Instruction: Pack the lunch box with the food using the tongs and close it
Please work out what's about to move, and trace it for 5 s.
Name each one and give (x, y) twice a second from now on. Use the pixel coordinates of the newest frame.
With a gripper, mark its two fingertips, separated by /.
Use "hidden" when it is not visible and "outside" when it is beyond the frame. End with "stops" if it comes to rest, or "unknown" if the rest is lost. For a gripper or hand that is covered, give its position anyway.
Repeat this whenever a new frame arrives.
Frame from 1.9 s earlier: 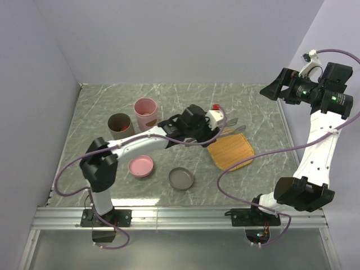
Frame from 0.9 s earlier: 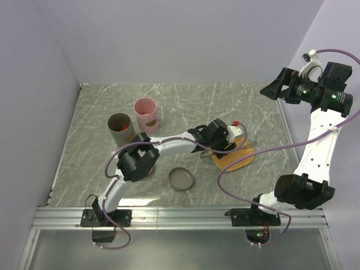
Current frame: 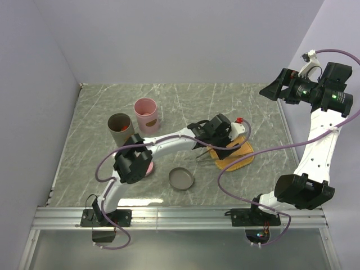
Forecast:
grey lid with brown strap: (181, 178) (181, 178) (181, 178) (181, 178) (181, 178) (181, 178) (179, 177) (177, 167) (182, 132) (179, 103) (175, 99)
robot's left gripper: (221, 139)/(229, 155) (189, 118)/(199, 135) (132, 104)/(148, 119) (90, 107)/(114, 110) (84, 110)/(106, 109) (86, 111)/(107, 108) (88, 111)/(109, 109) (95, 113)/(114, 111) (113, 111)/(125, 113) (140, 107)/(143, 106) (161, 110)/(163, 109)
robot's right gripper: (261, 92)/(276, 94) (257, 97)/(272, 96) (210, 139)/(222, 129) (178, 172)/(188, 159) (164, 184)/(176, 172) (163, 185)/(173, 177) (167, 183)/(169, 182) (168, 166)/(168, 166) (180, 128)/(180, 128) (180, 101)/(180, 101) (176, 99)/(176, 99)

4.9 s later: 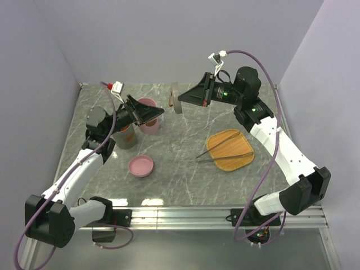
grey lid with brown strap: (175, 98) (170, 105) (171, 105) (164, 100) (142, 99) (123, 107) (120, 118) (119, 120) stops
robot's left gripper: (161, 111)/(163, 109) (164, 109)/(166, 109) (166, 107)/(166, 107) (162, 105)/(162, 105) (138, 89)/(138, 89) (119, 106)/(119, 106) (119, 115)/(119, 115) (120, 120)/(120, 120) (118, 119)/(118, 119) (120, 122)/(120, 122) (119, 122)/(121, 122)
robot's right gripper: (178, 98)/(178, 98) (171, 105)/(171, 105) (171, 106)/(171, 106) (170, 107)/(172, 106) (177, 110)/(186, 105) (183, 117)/(193, 110) (184, 118)/(194, 111) (184, 119)/(194, 112) (184, 120)/(194, 113) (184, 121)/(194, 114) (184, 123)/(194, 116)

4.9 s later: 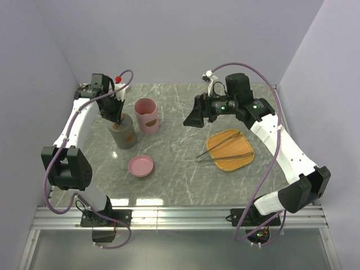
pink lid with brown strap: (141, 166) (141, 166) (141, 166) hidden hidden (139, 164) (145, 149) (151, 121) (155, 106) (159, 103) (160, 102)
robot's left gripper: (119, 122)/(120, 122) (113, 102)/(124, 106) (112, 94)/(124, 98) (117, 95)/(126, 97) (119, 98)/(127, 100) (119, 98)/(127, 100) (121, 100)/(128, 102) (121, 92)/(127, 96) (143, 96)/(147, 103) (146, 95)/(150, 100) (150, 97)/(153, 102)
robot's right gripper: (184, 123)/(194, 116) (178, 133)/(188, 122) (155, 180)/(154, 158) (151, 186)/(144, 169) (147, 180)/(142, 166) (147, 176)/(145, 170) (147, 169)/(147, 169) (151, 122)/(151, 122) (156, 102)/(156, 102) (163, 101)/(163, 101) (163, 100)/(163, 100)

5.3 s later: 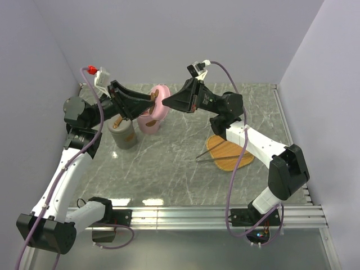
pink lid with brown strap: (160, 102) (159, 102) (156, 97) (150, 87) (141, 95) (143, 104) (146, 106) (146, 106) (147, 106) (143, 105) (144, 105)
robot's left gripper: (151, 97)/(154, 102) (153, 98)/(154, 99) (154, 98)/(154, 98) (146, 83)/(146, 83) (140, 93)/(140, 93) (144, 100)/(144, 100) (147, 102)/(147, 102) (147, 102)/(147, 102) (148, 102)/(148, 102) (143, 101)/(143, 101) (144, 101)/(144, 101)
robot's right gripper: (162, 102)/(162, 102) (160, 101)/(160, 101) (159, 102)/(158, 103) (173, 99)/(174, 103) (188, 111)/(199, 107) (199, 112)/(213, 104) stops

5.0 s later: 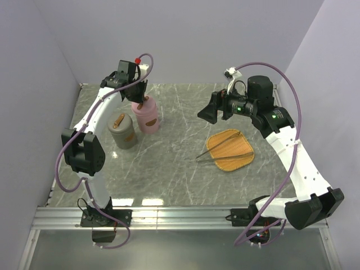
pink lid with brown strap: (143, 105) (145, 106) (144, 106) (143, 106) (143, 106) (144, 106) (143, 107) (139, 107) (131, 106) (123, 105) (120, 105)
pink cylindrical container: (147, 116) (147, 116) (146, 116) (146, 116) (146, 116) (145, 116) (145, 116) (142, 116) (133, 115) (126, 114) (124, 115)
robot's left gripper: (144, 101)/(144, 101) (146, 103)/(146, 103) (145, 103)/(145, 103) (144, 102)/(144, 102) (144, 102)/(144, 102) (145, 104)/(145, 104) (143, 104)/(143, 104) (139, 103)/(139, 103) (130, 102)/(130, 102) (121, 102)/(121, 102) (116, 103)/(121, 104)

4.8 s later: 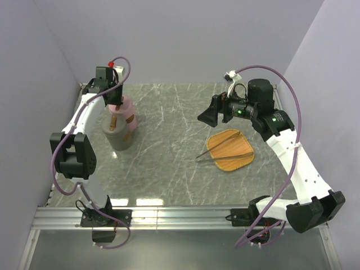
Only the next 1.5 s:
robot's left gripper: (118, 102)/(121, 102) (112, 95)/(123, 97) (113, 82)/(132, 86) (117, 114)/(135, 118)
robot's right gripper: (198, 117)/(211, 109) (198, 117)/(211, 109) (204, 114)/(218, 107) (215, 133)/(231, 128)

